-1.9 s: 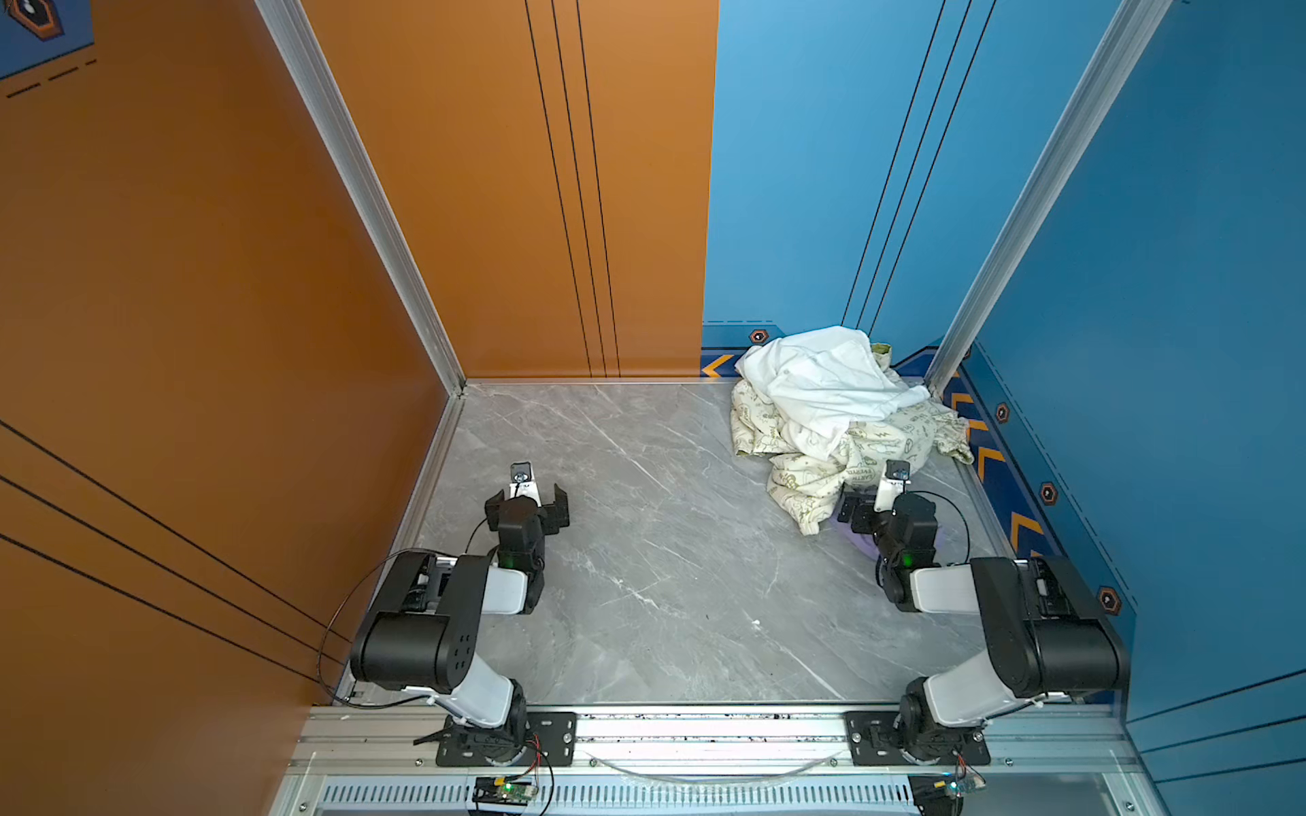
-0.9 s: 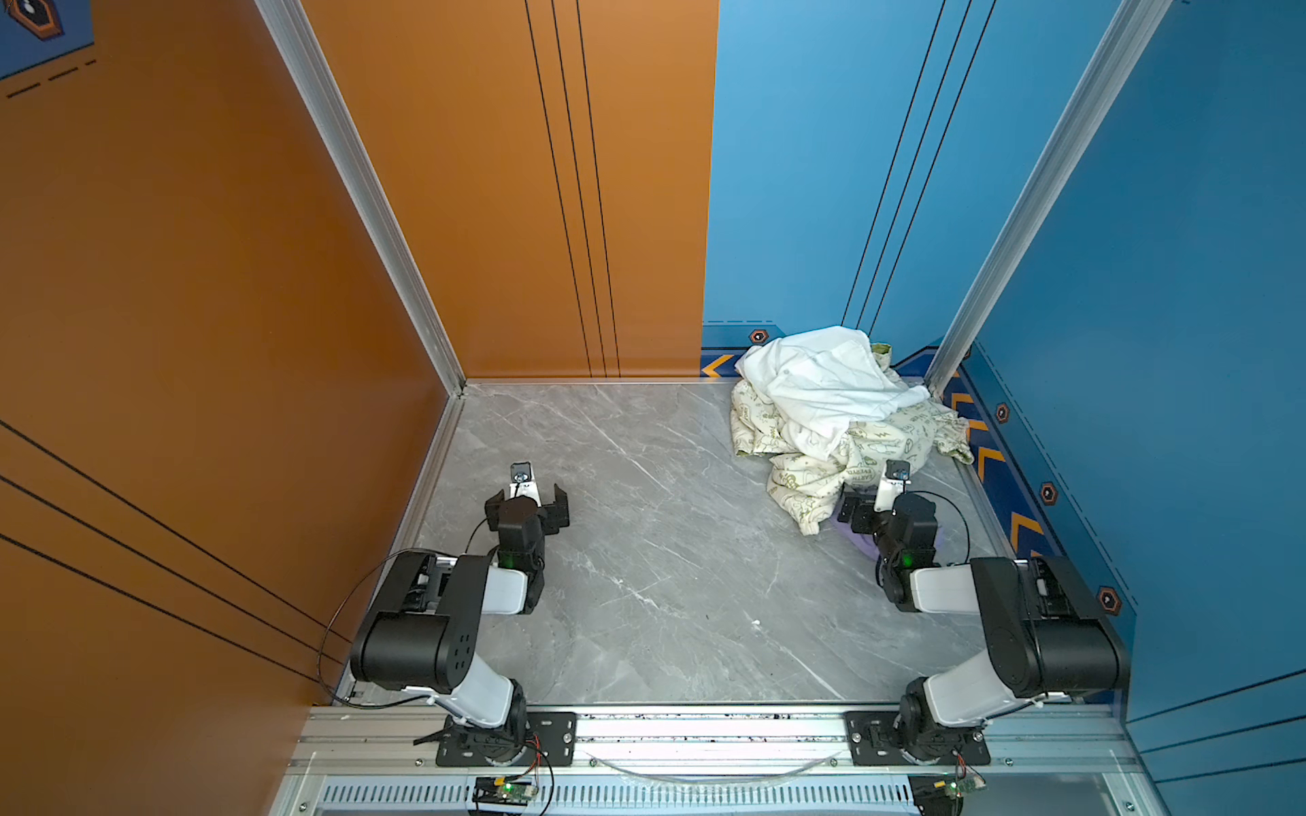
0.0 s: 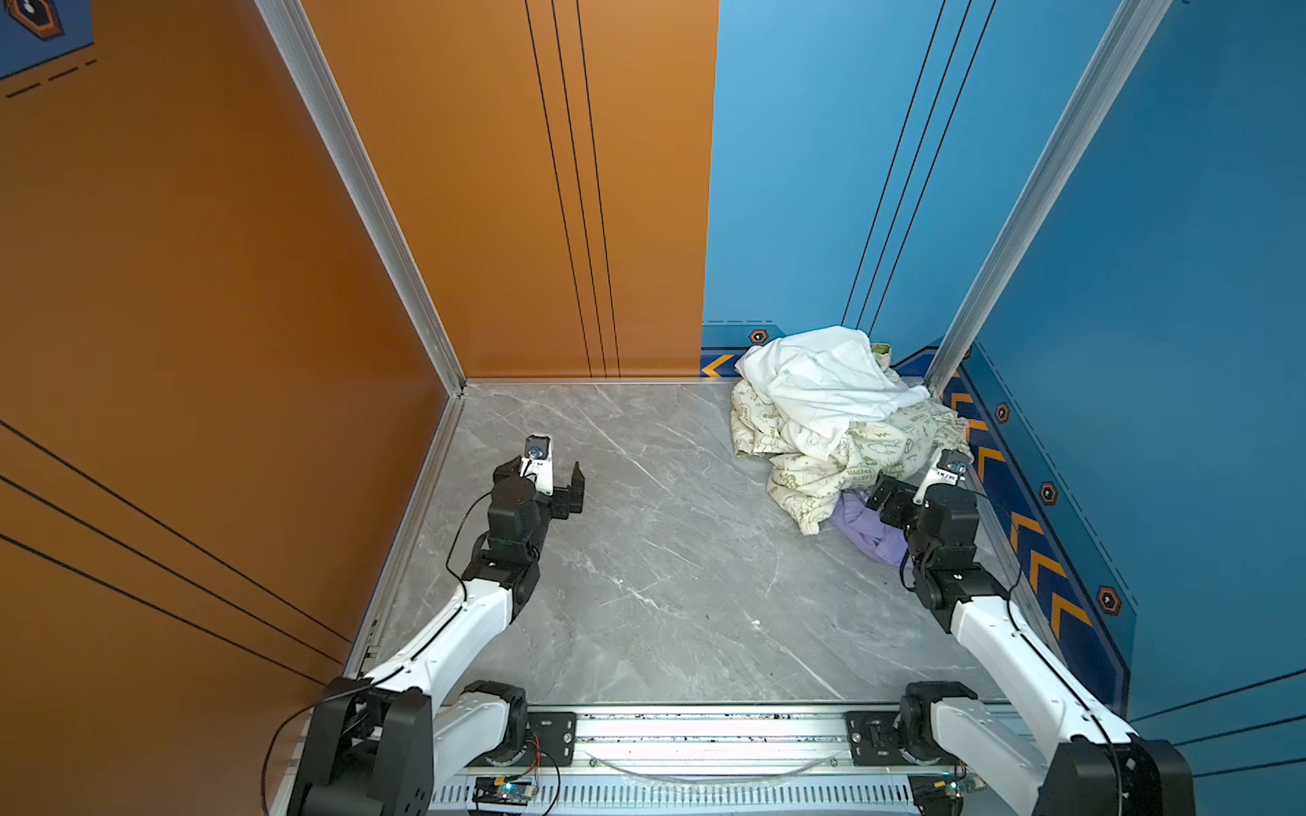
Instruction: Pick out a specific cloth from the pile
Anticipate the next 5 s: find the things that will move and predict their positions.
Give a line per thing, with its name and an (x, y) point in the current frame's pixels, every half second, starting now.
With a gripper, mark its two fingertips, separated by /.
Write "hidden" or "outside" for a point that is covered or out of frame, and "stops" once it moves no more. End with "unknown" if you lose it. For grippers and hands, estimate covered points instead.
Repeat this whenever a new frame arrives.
purple shirt: (873, 518) (873, 518) (873, 518) (875, 516) (886, 508) (898, 494) (907, 459) (912, 429) (902, 418) (852, 445) (800, 483)
robot's right gripper: (882, 472)/(935, 491) (879, 509)/(922, 534) (875, 528)/(900, 546) (887, 530)/(890, 533) (906, 502)/(907, 503) (933, 459)/(934, 461) (932, 419)/(934, 420) (934, 377)/(936, 378) (933, 350)/(935, 351) (881, 334)/(883, 334) (710, 442)/(723, 432)

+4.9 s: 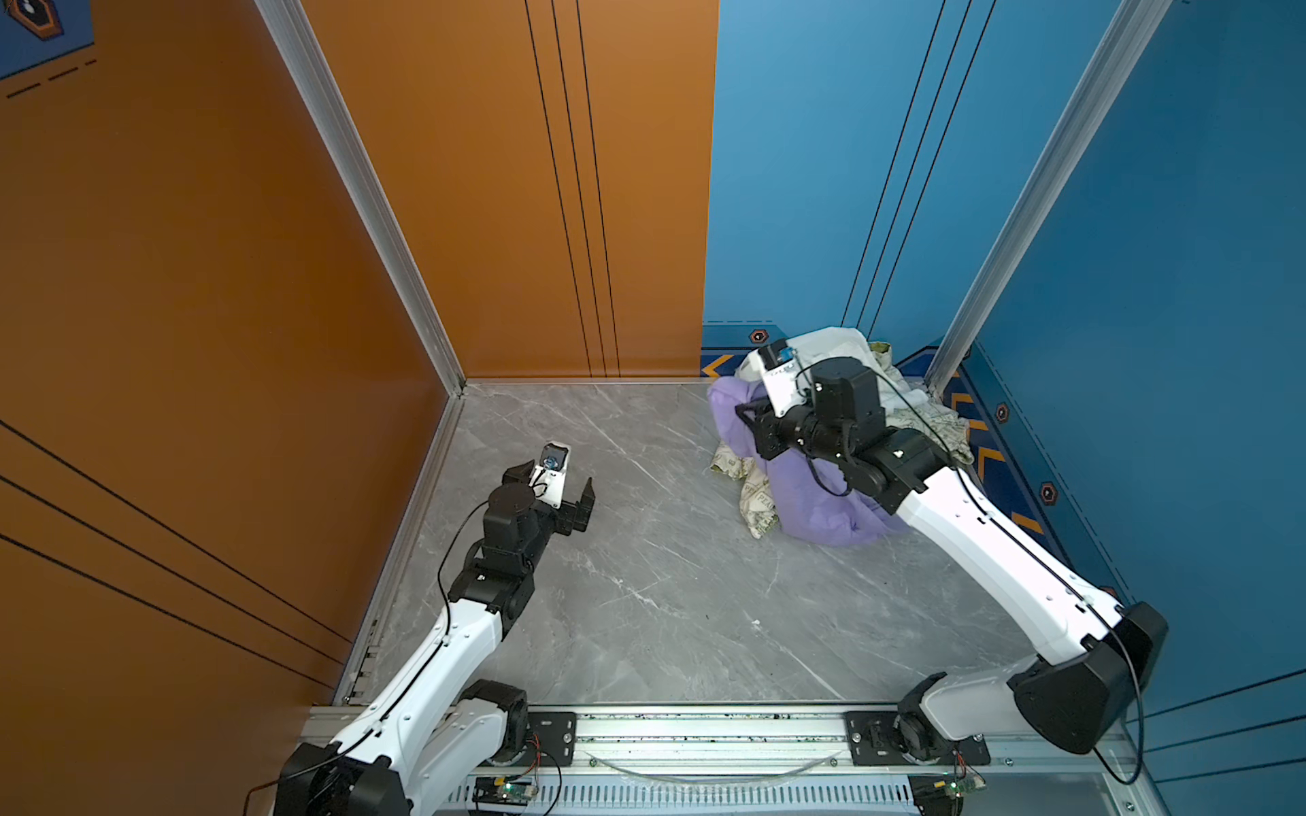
purple shirt: (806, 473) (777, 523) (765, 543) (765, 543) (763, 543) (757, 541) (760, 534) (783, 524) (755, 496) (718, 479) (707, 506)
robot's left gripper: (535, 463)/(588, 481) (536, 463)/(589, 481) (537, 465)/(590, 483) (539, 465)/(592, 484) (540, 464)/(593, 484) (565, 464)/(614, 491) (569, 463)/(618, 493) (570, 464)/(618, 493) (570, 465)/(618, 495) (566, 463)/(615, 493) (559, 463)/(609, 491)
robot's right gripper: (736, 410)/(742, 407) (726, 461)/(752, 440) (797, 490)/(835, 487) (829, 526)/(864, 546) (824, 532)/(851, 559) (830, 540)/(830, 541) (848, 498)/(849, 499) (853, 450)/(854, 450) (786, 395)/(787, 395) (711, 351)/(712, 351) (689, 430)/(724, 419)

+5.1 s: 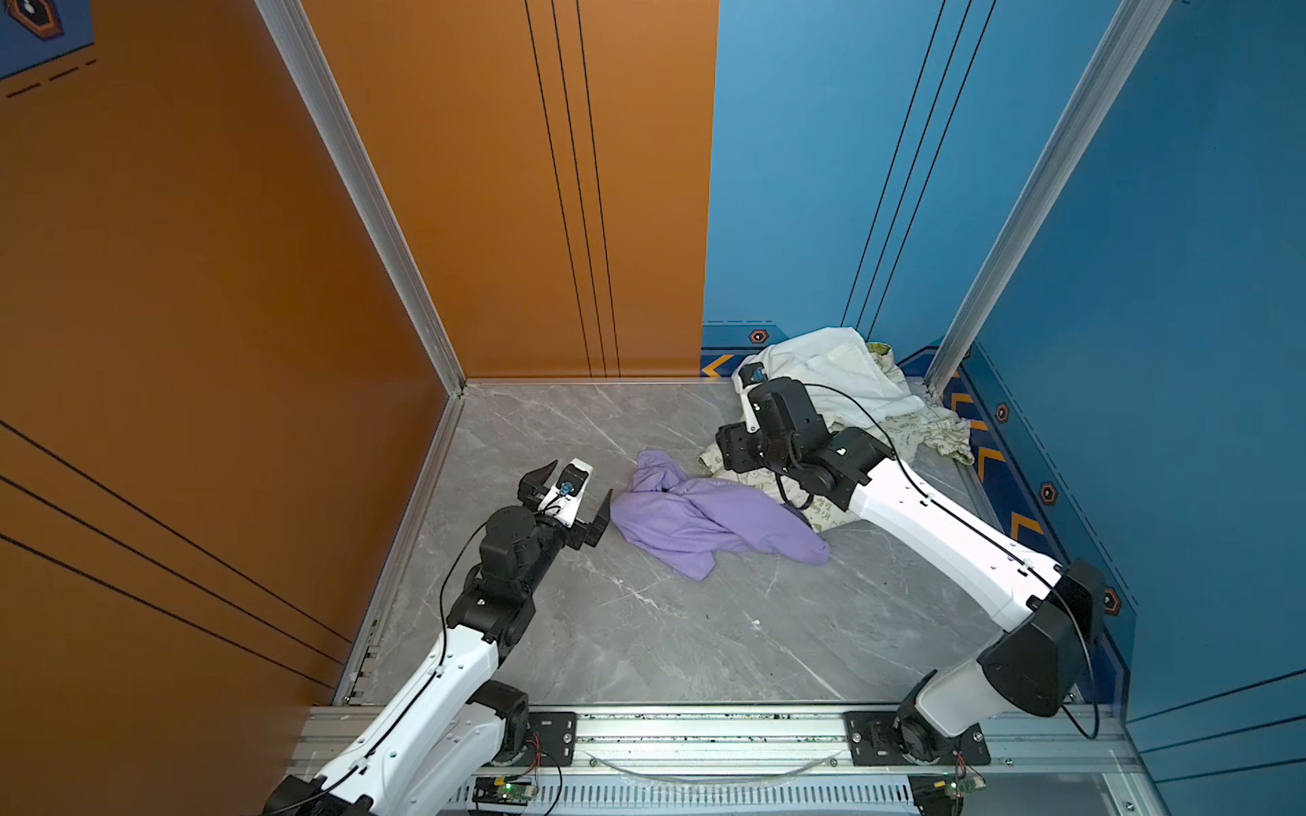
purple shirt: (706, 518) (706, 518) (706, 518) (701, 516) (687, 494) (652, 435) (591, 424) (581, 466) (587, 468) (590, 469) (575, 389)
robot's left gripper: (558, 463)/(609, 491) (559, 464)/(610, 492) (561, 464)/(612, 493) (562, 464)/(612, 493) (568, 465)/(617, 496) (562, 464)/(613, 494) (539, 462)/(594, 486) (523, 463)/(580, 476) (528, 463)/(575, 460) (566, 459)/(573, 457) (540, 308)/(542, 308)
robot's right gripper: (718, 438)/(754, 430) (752, 500)/(788, 495) (744, 534)/(762, 530) (750, 518)/(751, 518) (709, 445)/(710, 445) (647, 363)/(648, 363) (580, 384)/(593, 383) (640, 422)/(674, 416) (721, 423)/(770, 410) (768, 430)/(819, 421) (776, 429)/(827, 422)

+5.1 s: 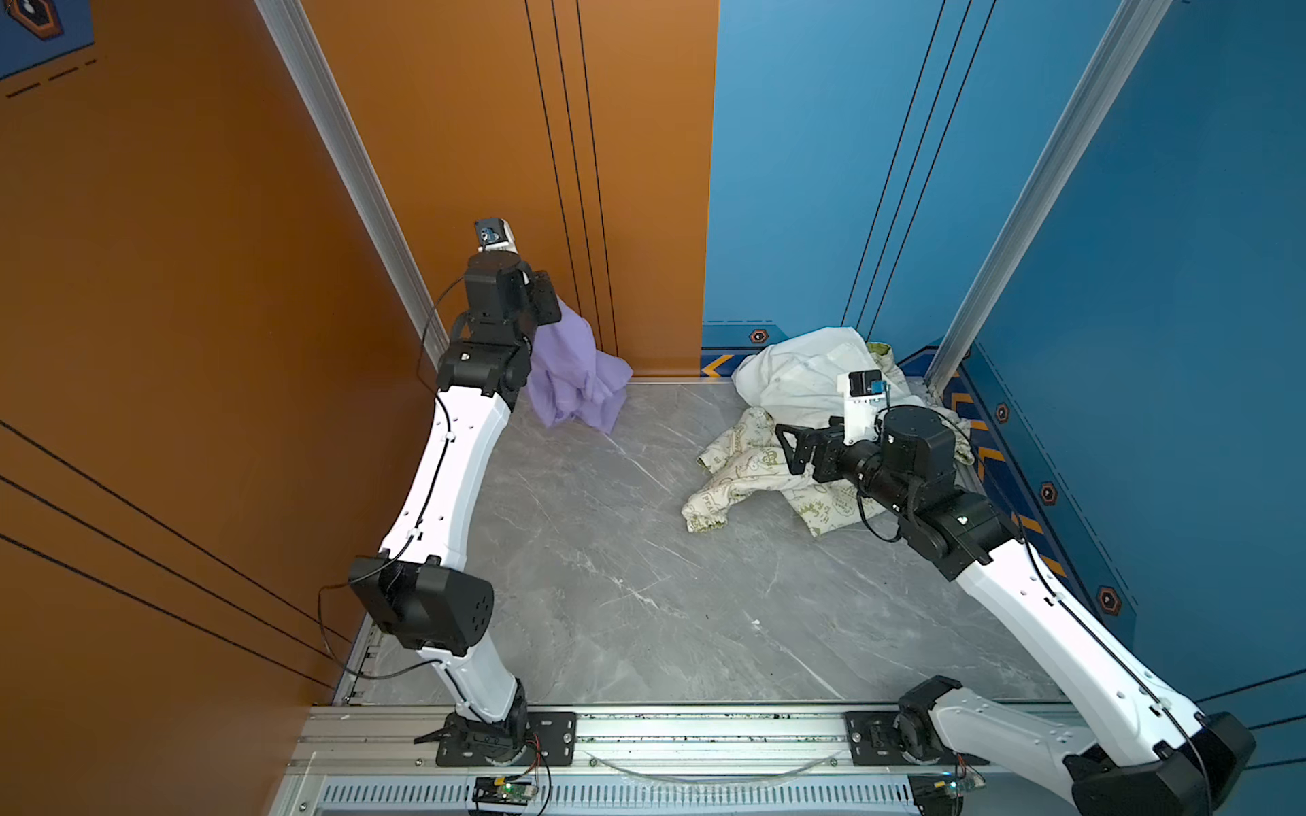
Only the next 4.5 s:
purple shirt: (571, 367) (560, 446) stops
robot's left gripper: (526, 278)/(528, 278) (523, 472)/(547, 467) (522, 418)/(571, 404) (547, 486)/(587, 464) (552, 500)/(590, 477) (508, 438)/(560, 425) (491, 501)/(542, 490) (497, 506)/(547, 497) (500, 498)/(550, 491) (501, 493)/(550, 488)
robot's right gripper: (778, 428)/(829, 421) (772, 436)/(820, 428) (768, 441)/(815, 432) (769, 446)/(815, 438) (767, 450)/(812, 441) (806, 453)/(857, 452) (859, 484)/(911, 498) (861, 493)/(913, 504) (846, 497)/(897, 502) (846, 482)/(896, 487)

